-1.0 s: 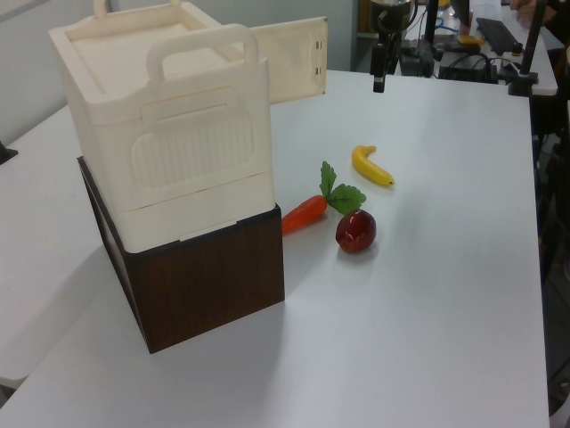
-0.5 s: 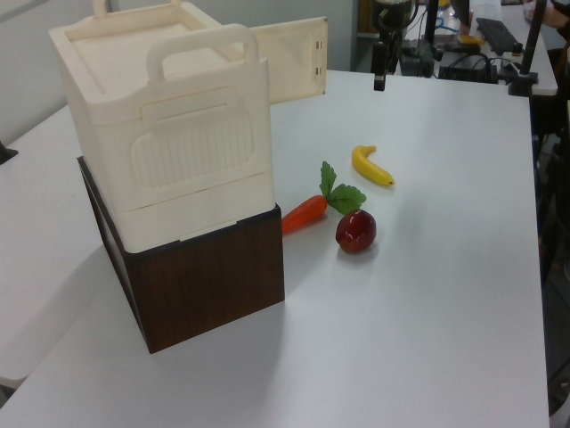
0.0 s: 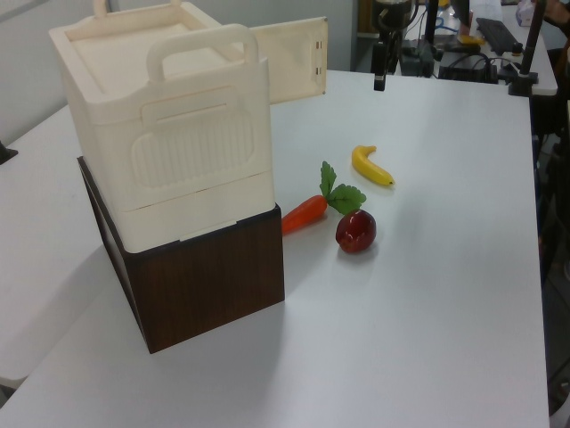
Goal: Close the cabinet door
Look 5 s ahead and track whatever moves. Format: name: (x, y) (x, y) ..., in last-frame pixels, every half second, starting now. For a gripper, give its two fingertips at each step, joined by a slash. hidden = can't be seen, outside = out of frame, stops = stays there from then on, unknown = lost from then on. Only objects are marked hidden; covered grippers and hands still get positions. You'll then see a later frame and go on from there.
cream cabinet door: (265, 65) (265, 65) (265, 65) (265, 65) (265, 65) (265, 65) (271, 77) (254, 93) (238, 101) (233, 103) (232, 103)
black robot gripper: (379, 89)/(379, 86) (382, 87)/(383, 84) (380, 76)/(381, 72) (355, 17)/(357, 13) outside (289, 11)/(290, 8) (278, 37)/(280, 34) (267, 59)/(269, 55) (262, 73)/(265, 70) (256, 70)/(258, 67) (270, 83)/(272, 80)

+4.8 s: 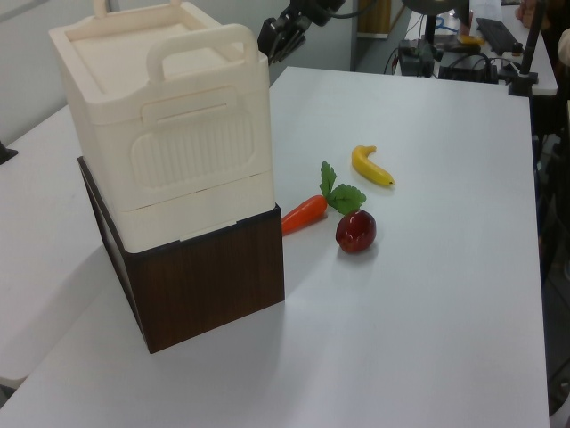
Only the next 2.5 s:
black robot gripper: (254, 69)/(256, 66) (288, 98)/(289, 95) (349, 98)/(350, 94) (396, 96)/(397, 93) (406, 92)/(407, 89) (410, 86)/(411, 82)

